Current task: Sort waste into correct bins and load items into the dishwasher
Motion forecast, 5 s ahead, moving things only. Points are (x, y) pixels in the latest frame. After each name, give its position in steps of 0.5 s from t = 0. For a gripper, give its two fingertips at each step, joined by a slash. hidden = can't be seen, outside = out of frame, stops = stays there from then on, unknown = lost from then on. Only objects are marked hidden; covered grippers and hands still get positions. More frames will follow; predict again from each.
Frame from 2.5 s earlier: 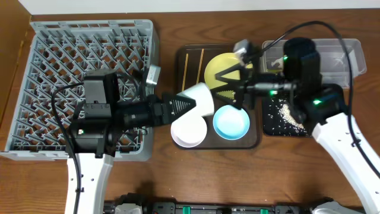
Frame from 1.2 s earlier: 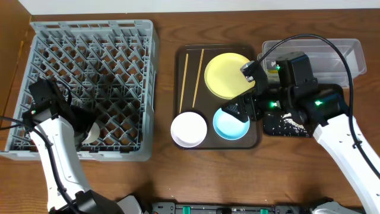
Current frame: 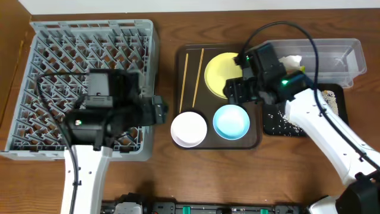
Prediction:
left gripper: (167, 108)/(166, 117) (172, 108)/(171, 115) (172, 108)/(171, 115) (172, 108)/(171, 115) (172, 108)/(171, 115) (172, 108)/(171, 115) (172, 108)/(171, 115) (172, 108)/(171, 115) (172, 108)/(171, 115) (173, 106)/(173, 113) (178, 96)/(184, 101)
right gripper: (224, 90)/(229, 101) (242, 88)/(245, 102) (248, 96)/(251, 111) (242, 109)/(245, 122) (218, 116)/(222, 130) (229, 105)/(233, 115) (259, 109)/(277, 108) (287, 124)/(325, 114) (287, 125)/(323, 116) stops

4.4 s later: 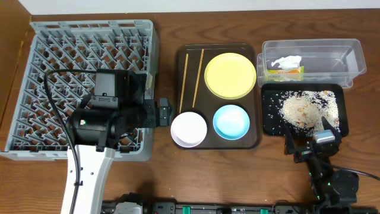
wooden chopstick: (198, 78) (198, 78) (198, 78) (198, 78) (198, 78) (187, 74) (141, 69) (141, 81) (141, 90) (141, 90) hidden
wooden chopstick: (184, 83) (184, 83) (184, 83) (184, 83) (184, 83) (184, 83) (184, 83) (184, 83) (186, 83) (187, 81) (165, 76)
left gripper: (172, 108)/(171, 115) (177, 98)/(182, 103) (182, 88)/(192, 91) (193, 86)/(204, 88) (194, 90)/(199, 92) (183, 86)/(188, 87) (138, 82)/(142, 83) (163, 86)/(172, 87) (185, 90)/(196, 91) (186, 91)/(190, 91) (162, 85)/(167, 86)

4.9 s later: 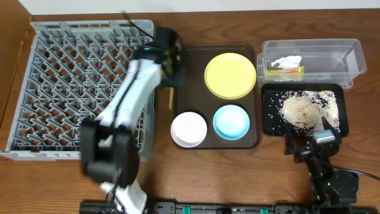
wooden chopstick: (173, 77) (141, 78) (141, 93) hidden hidden (141, 93) (141, 93) (141, 93) hidden hidden hidden
light blue bowl: (231, 122) (231, 122) (231, 122) (231, 122) (231, 122) (219, 117) (159, 91) (112, 71) (117, 72) (125, 77) (134, 87)
left gripper: (170, 86)/(175, 86) (138, 85)/(144, 86) (147, 94)/(159, 96) (184, 100)/(192, 102) (200, 112)/(207, 111) (202, 117)/(208, 114) (145, 91)/(151, 87) (100, 70)/(106, 65) (105, 68)/(111, 65) (114, 70)/(121, 67) (148, 92)/(160, 92)

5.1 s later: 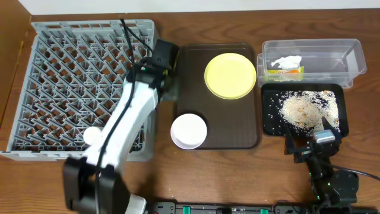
pale pink bowl: (189, 131) (189, 131) (208, 131) (168, 114) (128, 96) (88, 79) (100, 86) (112, 94) (114, 96) stops
left gripper: (161, 97)/(175, 99) (169, 125)/(180, 126) (191, 130)/(199, 129) (153, 113)/(161, 111) (116, 96)/(123, 92) (78, 78)/(84, 74) (90, 85)/(97, 80) (102, 91)/(110, 87) (141, 102)/(145, 105) (188, 114)/(184, 126) (218, 73)/(214, 81)

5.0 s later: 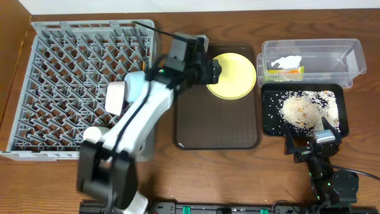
yellow plate: (230, 75) (231, 75) (233, 75) (218, 70) (142, 63) (79, 69) (76, 73) (81, 76) (79, 77) (77, 77) (75, 75)
left gripper: (220, 69)/(216, 77) (216, 73)/(213, 79) (213, 76)/(211, 81) (195, 70)/(192, 74) (129, 73)/(125, 76) (79, 82)/(74, 86) (78, 89)/(72, 92) (84, 88)/(78, 91) (74, 91)/(69, 95) (66, 94)/(63, 98) (64, 93)/(61, 97)

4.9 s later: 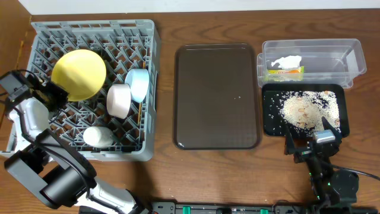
yellow plate: (78, 75) (67, 76) (76, 83) (70, 99) (68, 97) (69, 90) (64, 85) (75, 86) (80, 96) stops
left gripper: (68, 94)/(64, 98) (57, 91)/(53, 96) (72, 91)/(66, 96) (68, 103)/(62, 107) (57, 112)/(53, 117) (60, 112)/(56, 116) (55, 103)/(51, 108) (66, 99)/(61, 104) (69, 104)/(63, 113) (76, 106)/(69, 125) (71, 103)/(66, 125)

